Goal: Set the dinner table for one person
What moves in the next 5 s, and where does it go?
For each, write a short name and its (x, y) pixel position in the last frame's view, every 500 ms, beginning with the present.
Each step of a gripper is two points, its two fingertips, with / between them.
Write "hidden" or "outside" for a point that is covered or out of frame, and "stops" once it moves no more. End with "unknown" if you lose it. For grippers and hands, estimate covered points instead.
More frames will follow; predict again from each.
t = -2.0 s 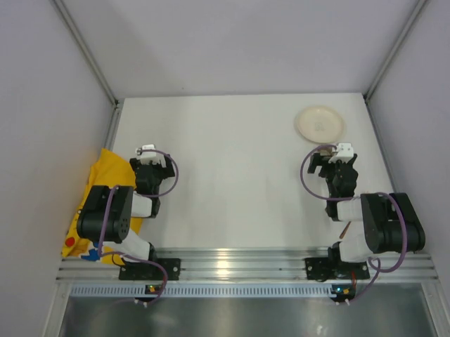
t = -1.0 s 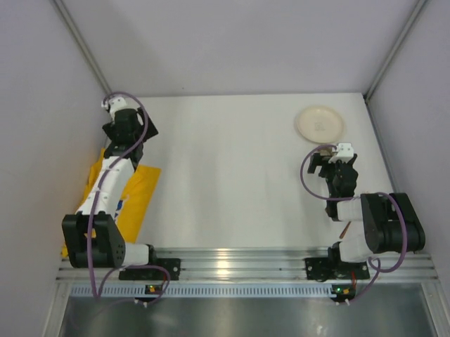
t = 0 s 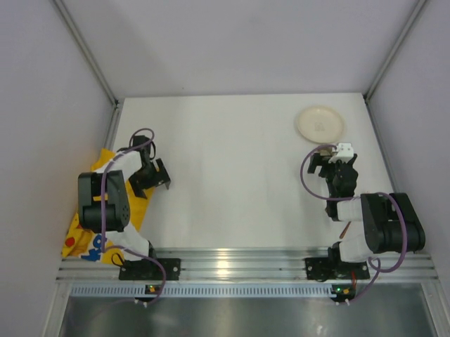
yellow Pikachu placemat: (109, 207) (109, 207) (117, 202) (149, 184) (180, 173) (202, 168) (216, 164) (216, 164) (215, 162) (215, 161) (220, 166)
robot's left gripper: (146, 197)/(166, 188) (143, 186)/(157, 180) (155, 179)/(155, 179) (194, 152)/(194, 152) (248, 149)/(248, 149) (274, 140)/(286, 126) (213, 126)/(228, 112) (197, 158)/(218, 159) (204, 154)/(225, 158) (202, 156)/(222, 151) (208, 160)/(227, 151)
robot's right gripper: (313, 155)/(337, 155) (313, 155)/(337, 155) (313, 155)/(337, 155) (311, 148)/(336, 147) (310, 126)/(336, 125) (304, 144)/(330, 140) (303, 143)/(328, 147) (297, 153)/(320, 159) (300, 157)/(324, 163) (300, 158)/(325, 161) (300, 150)/(325, 153)

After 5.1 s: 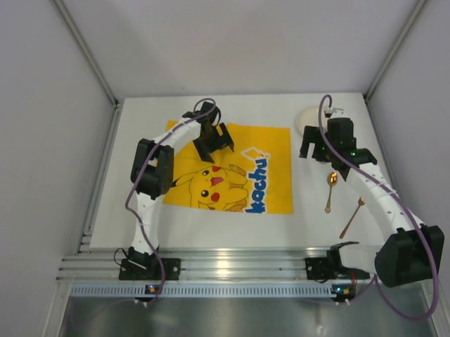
yellow Pikachu placemat: (222, 167) (230, 171) (224, 172) (215, 174) (215, 174) (215, 174) (215, 174) (216, 173) (221, 170) stops
cream plate: (319, 124) (319, 124) (319, 124) (319, 124) (317, 123) (308, 113) (296, 98) (293, 127) (281, 138) (234, 167) (223, 165)
robot's left gripper: (215, 162)/(233, 152) (215, 156)/(235, 149) (183, 162)/(203, 158) (175, 168)/(195, 162) (175, 155)/(196, 149) (176, 158)/(197, 153) (192, 153)/(213, 150) (196, 152)/(217, 148) (207, 147)/(227, 141) (183, 145)/(203, 137) (169, 167)/(190, 160)
robot's right gripper: (302, 150)/(327, 152) (330, 125)/(352, 136) (330, 133)/(348, 147) (329, 130)/(345, 144) (329, 131)/(336, 137) (330, 123)/(330, 124) (317, 111)/(318, 111) (319, 132)/(319, 132) (303, 142)/(303, 142) (256, 171)/(256, 171) (243, 157)/(243, 157)

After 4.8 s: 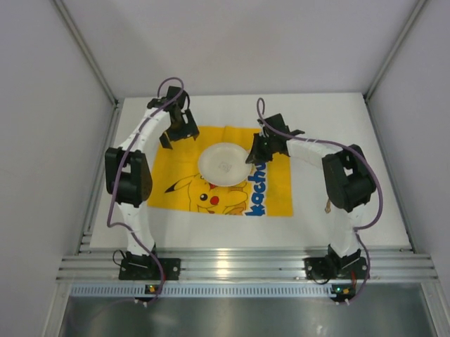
small metal cup: hidden hidden (324, 153) (324, 153) (328, 157) (309, 138) (274, 137) (267, 142) stops
robot's left gripper: (172, 148)/(193, 140) (167, 171)/(189, 165) (168, 145)/(190, 136) (174, 170)/(196, 164) (173, 169)/(196, 162) (171, 170)/(194, 163) (169, 168)/(193, 161) (167, 168)/(191, 161) (161, 144)/(184, 135) (157, 164)/(177, 152) (150, 165)/(171, 153)
robot's right gripper: (247, 162)/(247, 162) (233, 165)/(246, 164) (266, 123)/(284, 126) (332, 147)/(347, 159) (331, 162)/(336, 165) (312, 141)/(313, 141) (278, 139)/(279, 139) (265, 132)/(285, 135) (302, 132)/(325, 138) (317, 181)/(338, 194) (323, 189)/(337, 198)

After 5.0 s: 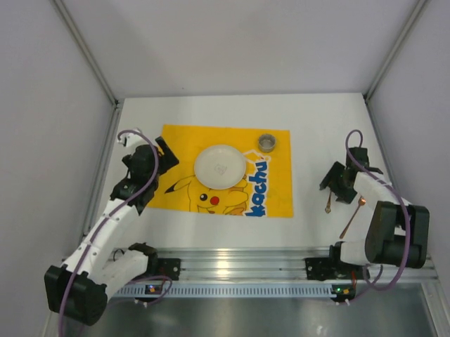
gold spoon: (330, 191) (329, 190) (323, 185) (320, 183) (320, 182) (317, 178) (309, 175) (279, 175) (264, 179) stops
robot's left gripper: (150, 164)/(171, 153) (150, 164)/(172, 153) (153, 165)/(174, 154) (157, 162)/(178, 152) (153, 160)/(175, 149) (152, 162)/(174, 152) (156, 164)/(178, 154) (161, 165)/(183, 155) (158, 163)/(180, 153) (159, 163)/(180, 153) (175, 167)/(195, 158)
robot's right gripper: (323, 189)/(337, 199) (330, 184)/(333, 185) (330, 179)/(330, 179) (323, 157)/(326, 159) (312, 174)/(325, 181) (317, 174)/(319, 175) (312, 165)/(312, 166) (278, 165)/(278, 165) (256, 170)/(270, 172) (294, 158)/(310, 164) (357, 188)/(373, 199)

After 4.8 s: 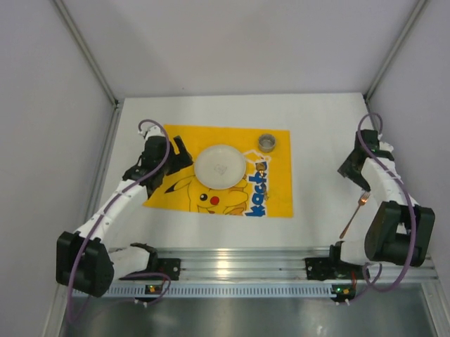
copper fork: (355, 213) (355, 213) (354, 212) (348, 201) (322, 164) (312, 152) (308, 149) (289, 149) (192, 144) (183, 159) (180, 172)
robot's left gripper: (170, 165)/(190, 157) (184, 165)/(204, 157) (182, 164)/(203, 156) (181, 164)/(202, 156) (208, 144)/(229, 142) (275, 168)/(291, 171) (299, 172)/(300, 172) (281, 172)/(282, 172) (191, 161)/(191, 161) (182, 179)/(182, 179) (173, 190)/(183, 183)
robot's right gripper: (347, 177)/(363, 188) (356, 207)/(369, 217) (356, 203)/(360, 208) (354, 196)/(355, 196) (324, 163)/(324, 163) (314, 141)/(314, 141) (312, 141)/(312, 141) (301, 130)/(318, 146) (304, 136)/(321, 149) (303, 142)/(319, 154) (302, 146)/(319, 157)

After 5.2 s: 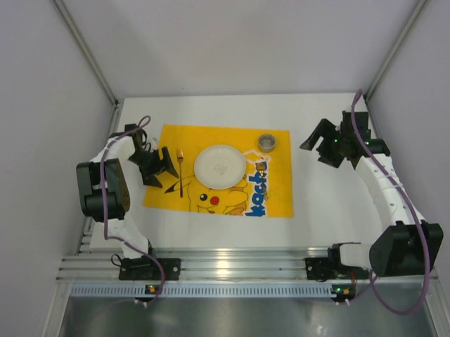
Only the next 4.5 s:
robot's left gripper: (163, 186)/(178, 176) (120, 149)/(139, 140) (139, 185)/(157, 178) (152, 162)/(172, 160) (148, 164)/(170, 162) stops
robot's right gripper: (302, 147)/(319, 158) (299, 149)/(318, 161) (291, 162)/(310, 174) (287, 165)/(308, 174) (303, 163)/(328, 167) (311, 163)/(335, 162) (313, 159)/(337, 159) stops

